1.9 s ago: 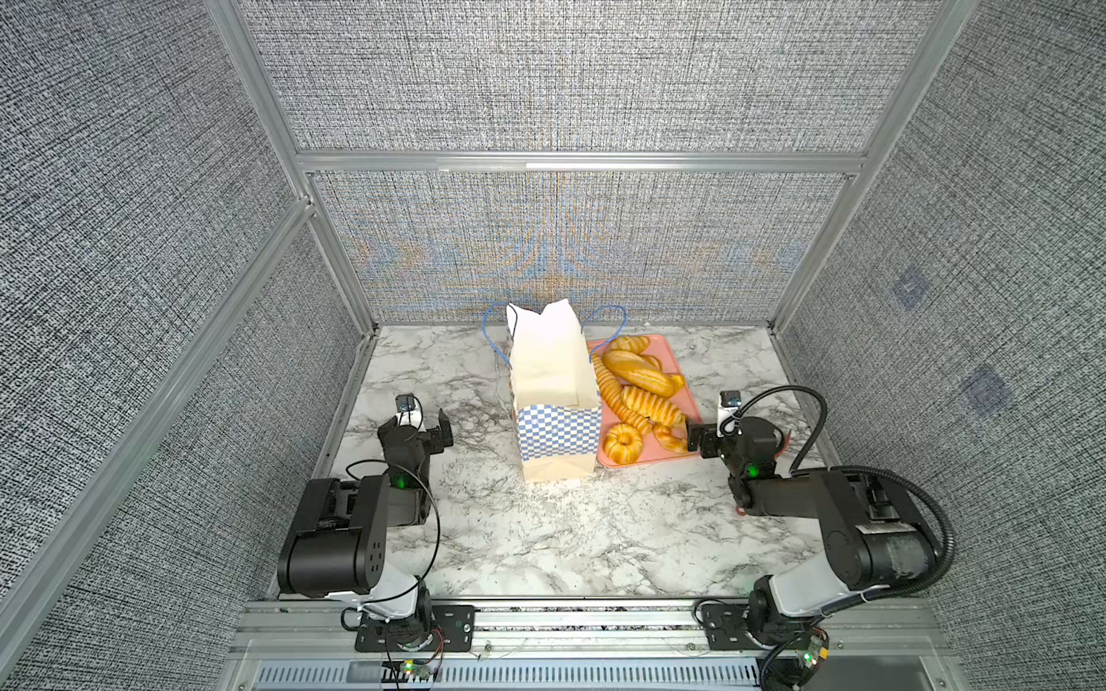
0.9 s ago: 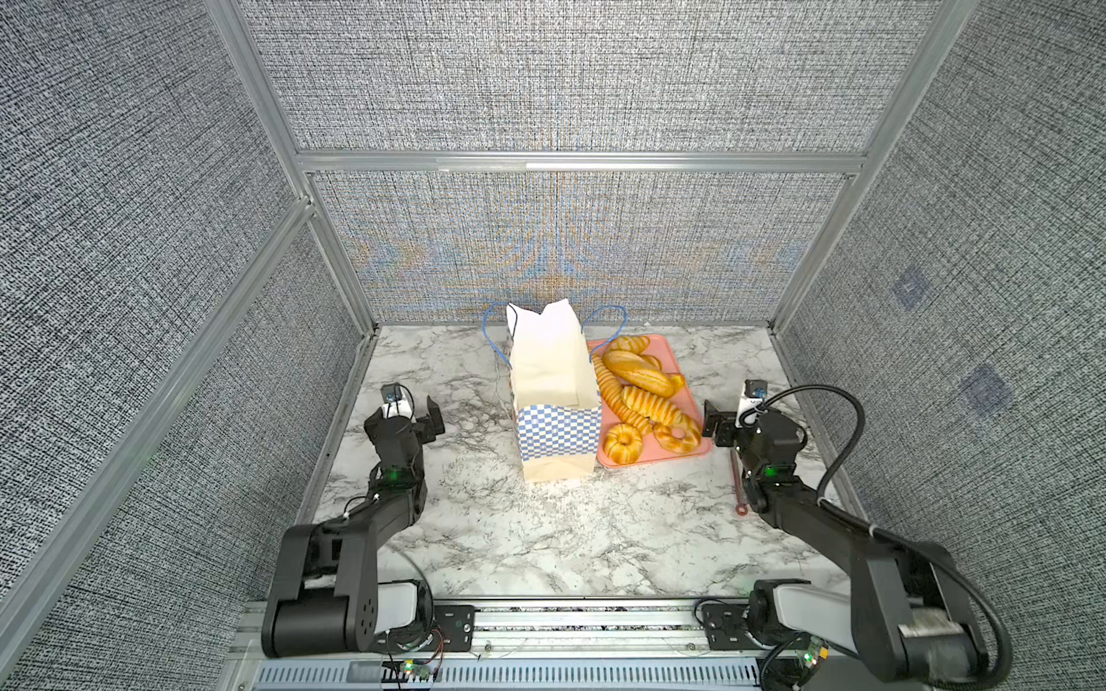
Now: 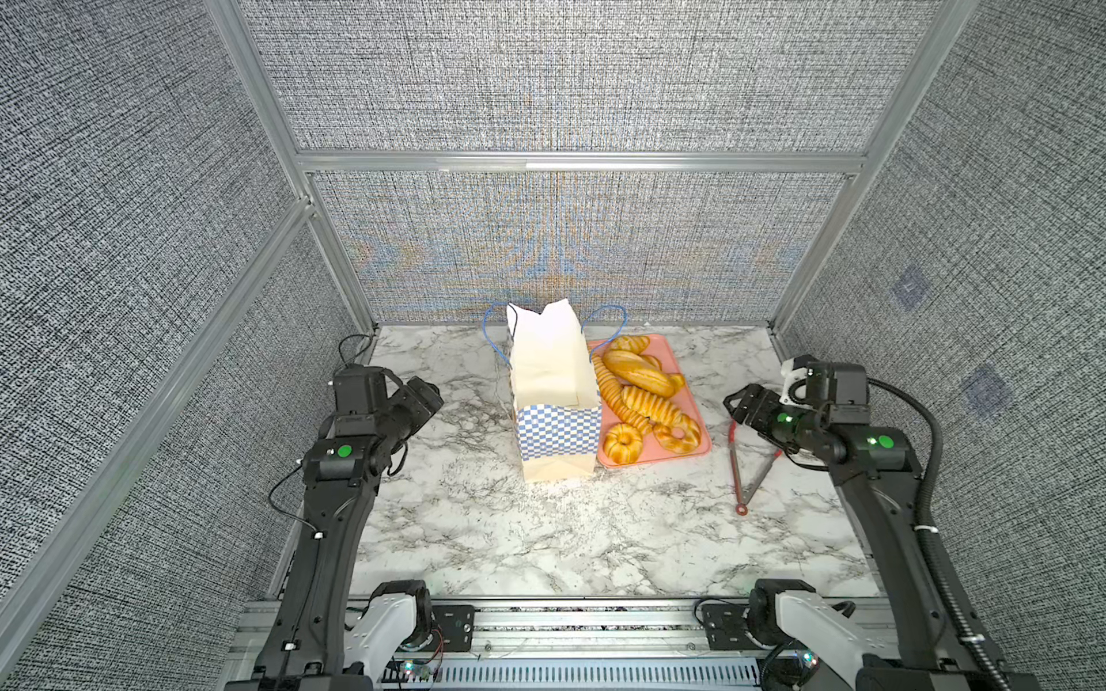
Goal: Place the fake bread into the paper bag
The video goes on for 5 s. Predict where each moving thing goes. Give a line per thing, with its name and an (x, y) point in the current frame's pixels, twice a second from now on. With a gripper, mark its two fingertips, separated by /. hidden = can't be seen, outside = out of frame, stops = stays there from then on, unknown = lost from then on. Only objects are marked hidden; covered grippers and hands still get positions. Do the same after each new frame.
blue checkered paper bag: (555, 394) (555, 394) (555, 394) (555, 394) (547, 406) (545, 427) (534, 438) stops
robot's left gripper: (407, 418)/(436, 389) (455, 434)/(486, 414) (481, 379)/(518, 367) (495, 369)/(521, 363) (503, 382)/(503, 382) (506, 409)/(506, 409) (482, 437)/(504, 431) (479, 425)/(505, 416) (471, 413)/(515, 401) (465, 405)/(512, 392) (454, 409)/(501, 396)
robot's right gripper: (726, 401)/(756, 420) (714, 434)/(751, 455) (705, 439)/(747, 460) (731, 430)/(775, 463) (733, 425)/(763, 443) (731, 440)/(759, 456) (733, 473)/(766, 495) (732, 492)/(765, 517) (729, 496)/(763, 521) (726, 478)/(768, 501) (723, 464)/(763, 481)

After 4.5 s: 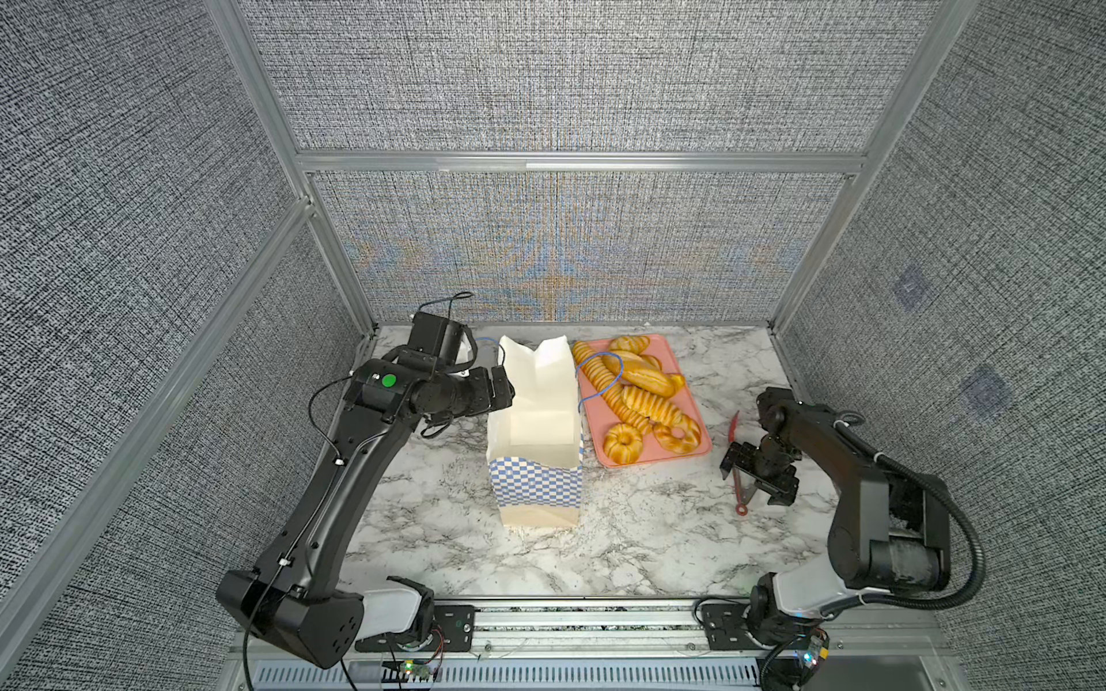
red tongs: (754, 460) (754, 460) (752, 458) (748, 456) (757, 439) (766, 415) (750, 395) (735, 381) (720, 396) (710, 407) (710, 410)
robot's left gripper: (466, 405)/(512, 392) (454, 409)/(501, 396) (454, 409)/(501, 395) (456, 405)/(503, 391) (456, 396)/(503, 381) (460, 381)/(507, 368) (454, 376)/(500, 361) (448, 374)/(494, 358) (455, 383)/(501, 368) (461, 394)/(507, 380) (462, 391)/(508, 377)
robot's right gripper: (726, 479)/(768, 502) (723, 465)/(762, 481) (727, 471)/(763, 482) (729, 471)/(756, 479) (734, 460)/(754, 467) (743, 431)/(757, 439) (738, 394)/(748, 402) (721, 381)/(733, 389) (703, 401)/(718, 408) (697, 412)/(714, 419) (693, 410)/(711, 416)

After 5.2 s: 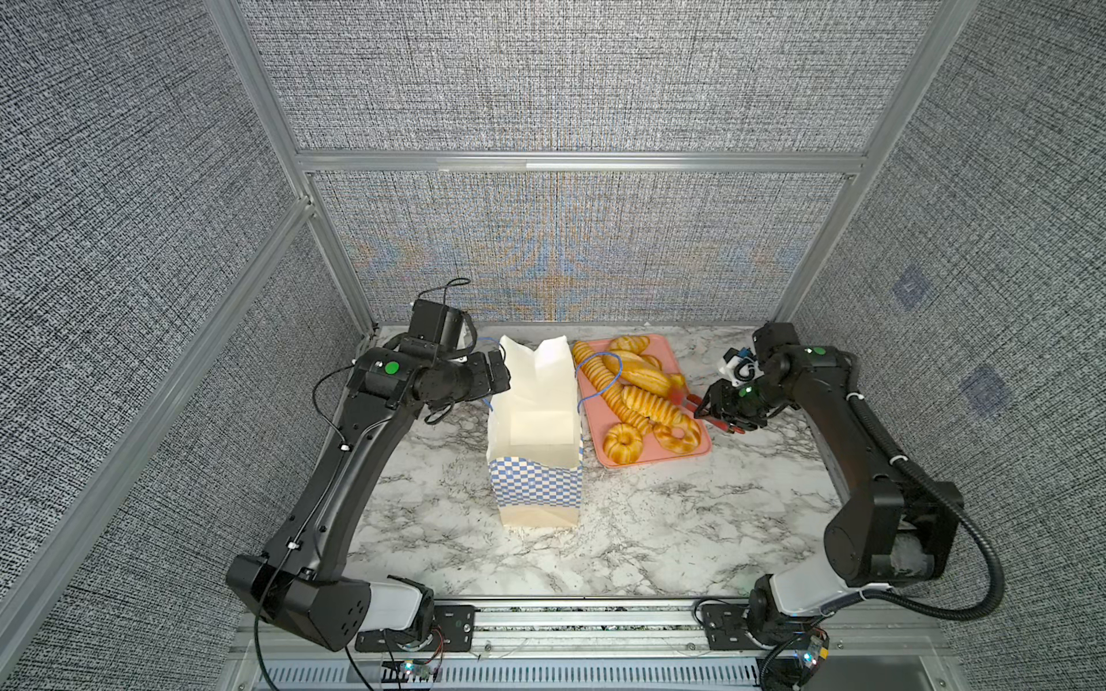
red tongs: (710, 411) (709, 425) (703, 428) (702, 428) (701, 428) (700, 425) (703, 415) (712, 391) (718, 359) (712, 321) (674, 325)
short ridged bread roll: (653, 408) (652, 406) (651, 406) (650, 406) (649, 406) (647, 403) (646, 396) (651, 368) (653, 331) (639, 287) (588, 297)
robot's left gripper: (462, 390)/(508, 376) (465, 388)/(510, 373) (464, 389)/(510, 374) (463, 391)/(509, 376) (463, 392)/(508, 377) (463, 394)/(508, 378) (463, 392)/(508, 376) (465, 388)/(509, 372) (475, 392)/(506, 381) (487, 387)/(496, 384) (491, 386)/(491, 385)
robot's right gripper: (695, 416)/(714, 422) (696, 429)/(714, 439) (694, 427)/(710, 442) (691, 426)/(705, 441) (690, 429)/(704, 443) (694, 431)/(702, 439) (702, 424)/(708, 430) (710, 405)/(717, 411) (720, 369)/(726, 375) (713, 335)/(718, 341) (679, 341)/(684, 344)

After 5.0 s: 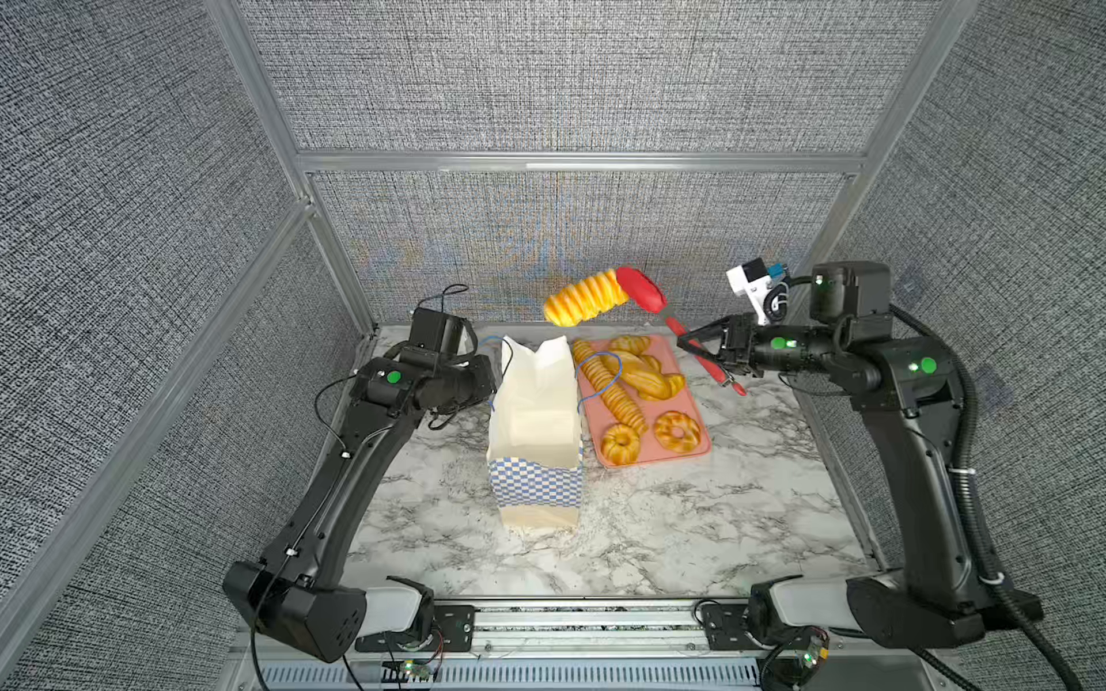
red tongs: (674, 325) (637, 366) (612, 386) (621, 373) (666, 342) (701, 367) (709, 398) (694, 397) (664, 416) (666, 441) (660, 440)
short ridged bread roll: (588, 297) (567, 367) (549, 413) (556, 442) (547, 449) stops
robot's left gripper: (491, 386)/(491, 385) (491, 387)/(491, 386) (490, 387)/(490, 387) (490, 387)/(490, 387) (480, 385)/(480, 385) (469, 395)/(476, 392) stops
robot's right gripper: (679, 341)/(684, 344) (639, 384)/(646, 384) (612, 403)/(627, 400) (617, 393)/(633, 389) (660, 356)/(676, 355) (696, 383)/(710, 390) (697, 401)/(710, 411) (683, 402)/(700, 403) (660, 429)/(677, 427) (659, 453)/(678, 452) (652, 450)/(671, 450)

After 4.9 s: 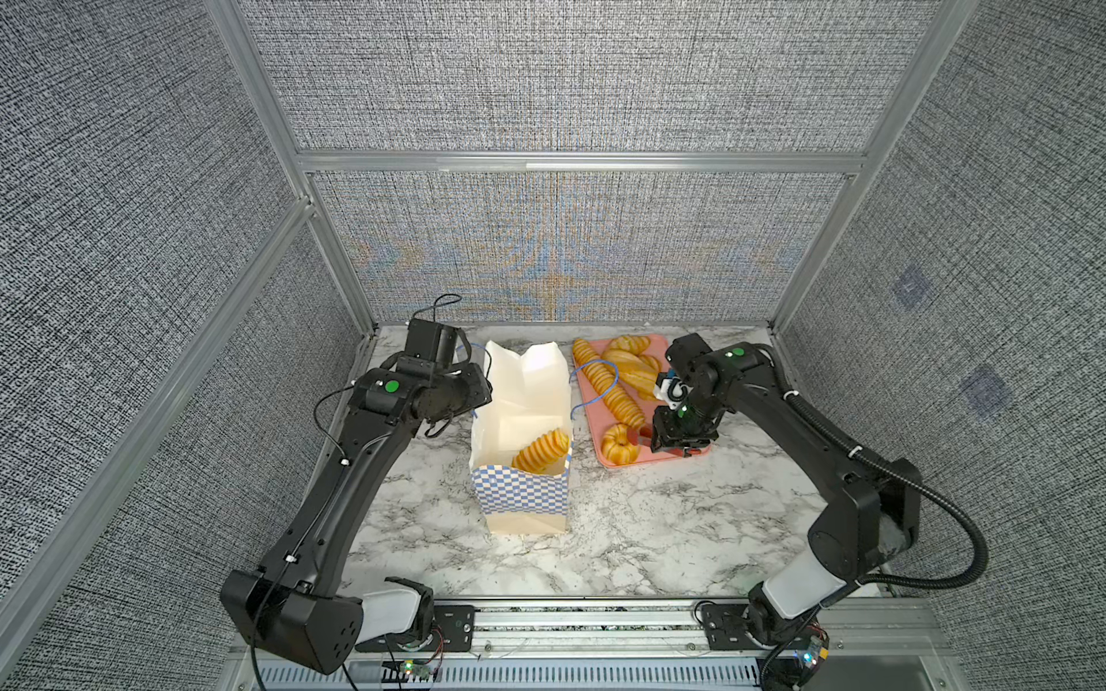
red tongs: (660, 441) (660, 439) (660, 437) (667, 426) (684, 396) (698, 345) (670, 330) (631, 349) (613, 386) (603, 405) (605, 409)
small round fluted bread: (620, 444) (619, 442) (617, 441) (625, 424) (635, 383) (641, 321) (593, 299) (546, 325) (533, 376) (534, 408) (550, 434)
robot's right gripper: (653, 450)/(672, 450) (651, 452)/(670, 452) (658, 448)/(669, 448) (669, 435)/(679, 435) (686, 406)/(697, 406) (699, 358)/(709, 359) (674, 346)/(682, 346) (639, 365)/(646, 363) (622, 401)/(629, 398) (614, 421)/(623, 415) (608, 427)/(626, 414)

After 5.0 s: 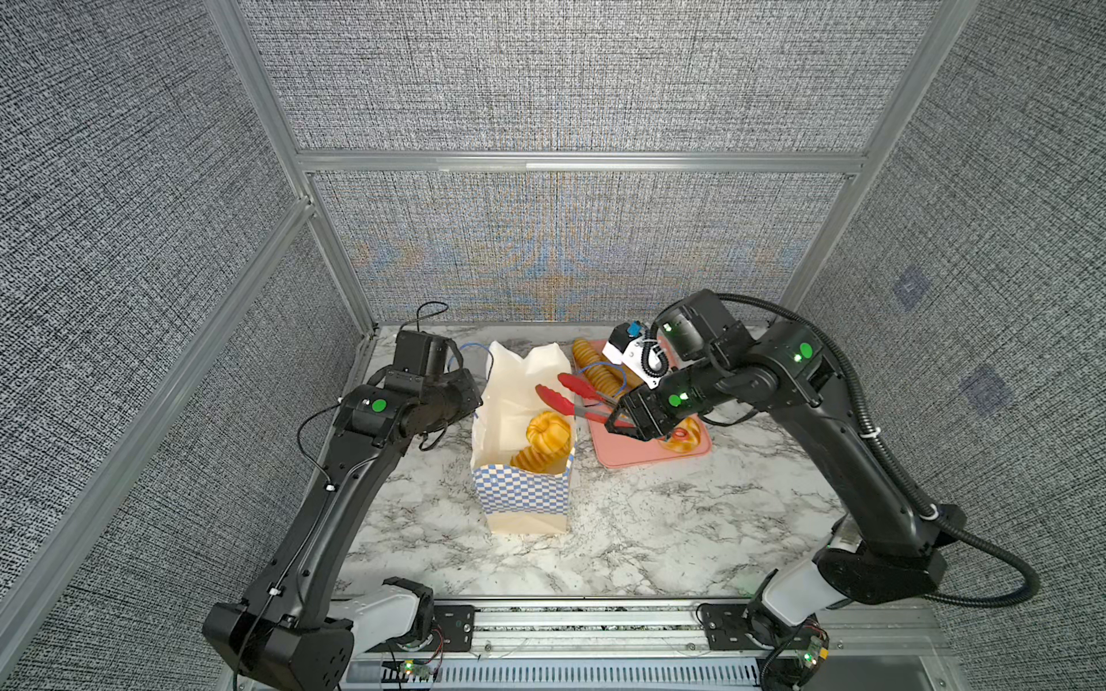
red tongs: (605, 409) (615, 354) (688, 337) (695, 369) (702, 402) (702, 427) (695, 434) (688, 434) stops
robot's right gripper: (608, 427)/(626, 414) (617, 373)/(635, 365) (679, 349)/(698, 351) (697, 379)/(713, 386) (699, 404)/(715, 413) (692, 431)/(708, 439) (684, 438)/(702, 442) stops

